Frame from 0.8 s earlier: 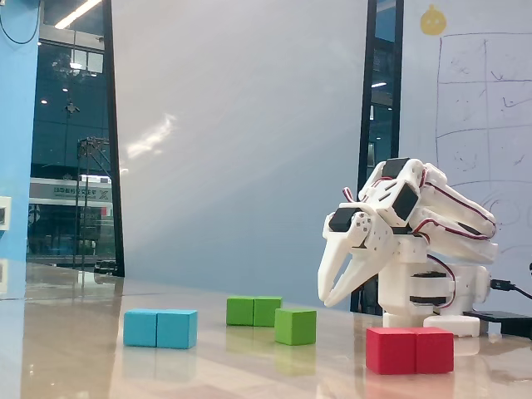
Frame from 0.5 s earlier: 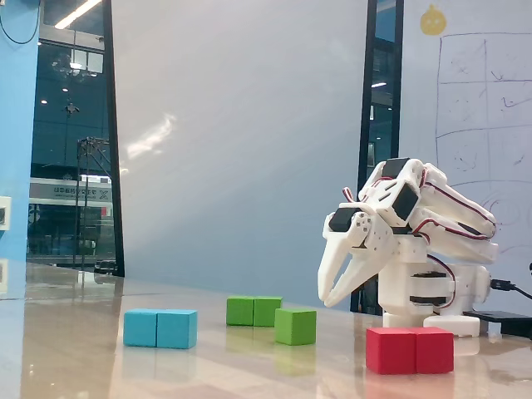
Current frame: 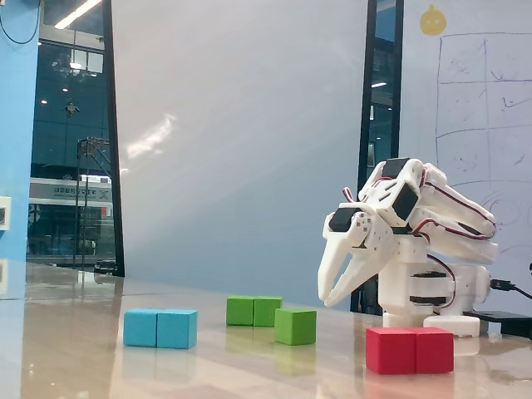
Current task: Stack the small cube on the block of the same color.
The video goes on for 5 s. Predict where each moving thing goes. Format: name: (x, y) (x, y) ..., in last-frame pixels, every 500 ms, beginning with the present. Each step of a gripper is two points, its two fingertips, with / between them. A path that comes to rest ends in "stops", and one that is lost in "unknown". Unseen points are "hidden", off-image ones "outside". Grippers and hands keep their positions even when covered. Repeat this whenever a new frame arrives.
small green cube: (295, 327) (295, 327) (295, 327) (295, 327) (295, 327) (295, 327) (295, 327) (295, 327) (292, 325) (289, 323) (285, 320)
gripper: (328, 302)/(328, 302) (328, 302)/(328, 302) (328, 302)/(328, 302) (323, 263)/(323, 263) (313, 281)/(308, 280) (316, 291)/(286, 287) (322, 307)/(286, 308) (317, 318)/(281, 319) (318, 330)/(281, 335) (312, 328)/(275, 332) (305, 328)/(282, 329)

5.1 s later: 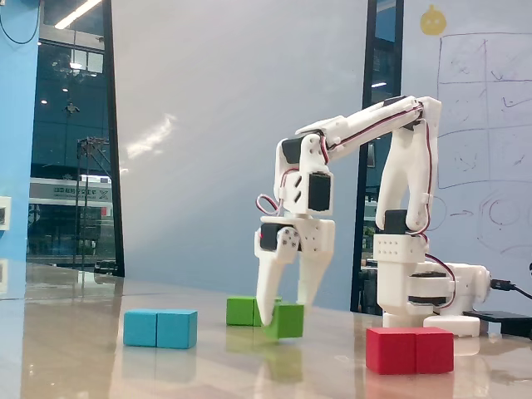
small green cube: (284, 320) (258, 296) (231, 273) (226, 266) (243, 279) (249, 284) (257, 284) stops
gripper: (297, 325)/(273, 325) (236, 286)/(211, 279) (217, 266)/(195, 257) (237, 269)/(215, 263) (255, 287)/(232, 286) (258, 288)/(236, 287) (270, 288)/(226, 290) (267, 290)/(217, 295) (266, 291)/(214, 282) (309, 308)/(263, 285) (332, 311)/(330, 310)

